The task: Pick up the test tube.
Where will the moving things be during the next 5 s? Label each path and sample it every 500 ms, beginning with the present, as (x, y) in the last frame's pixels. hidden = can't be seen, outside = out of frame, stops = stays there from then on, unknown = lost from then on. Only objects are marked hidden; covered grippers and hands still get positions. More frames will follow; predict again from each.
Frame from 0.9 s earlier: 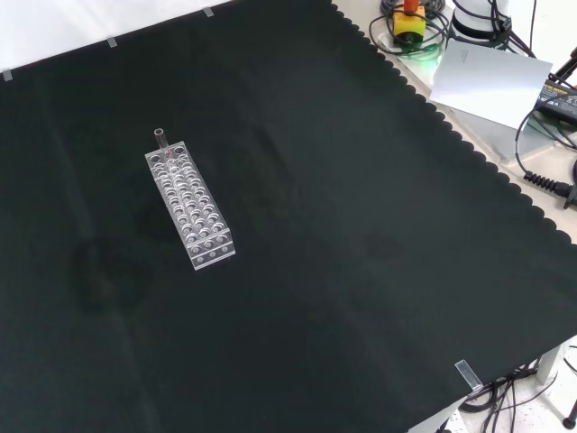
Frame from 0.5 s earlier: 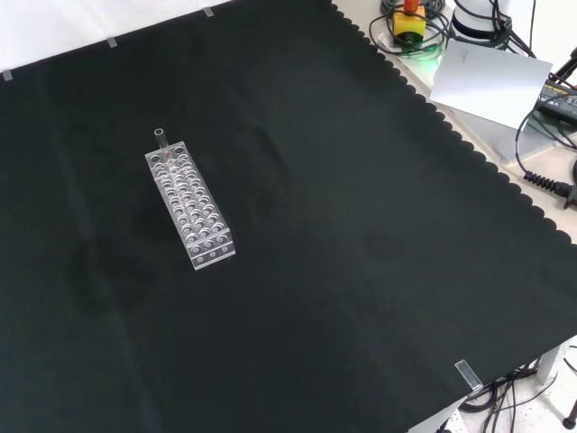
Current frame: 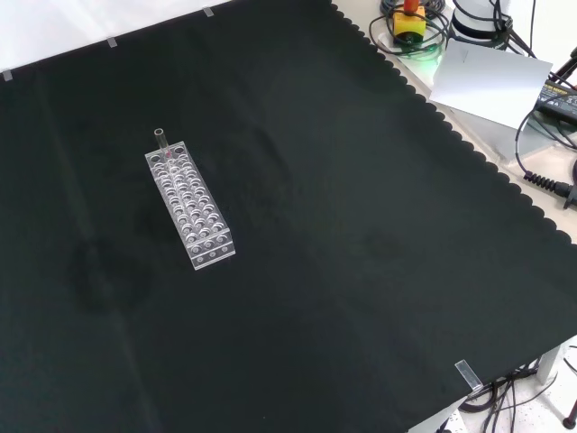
robot's hand: outside outside outside (184, 7) (183, 53) (180, 88) (179, 109) (175, 119) (179, 129) (181, 133) (177, 135)

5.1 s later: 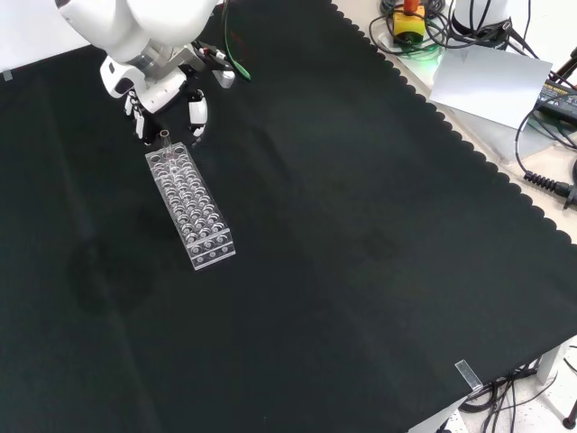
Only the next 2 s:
clear glass test tube: (170, 157) (174, 152) (167, 146) (159, 135) (148, 122)
robot's hand: (178, 135) (177, 139) (168, 121) (161, 109) (154, 88)

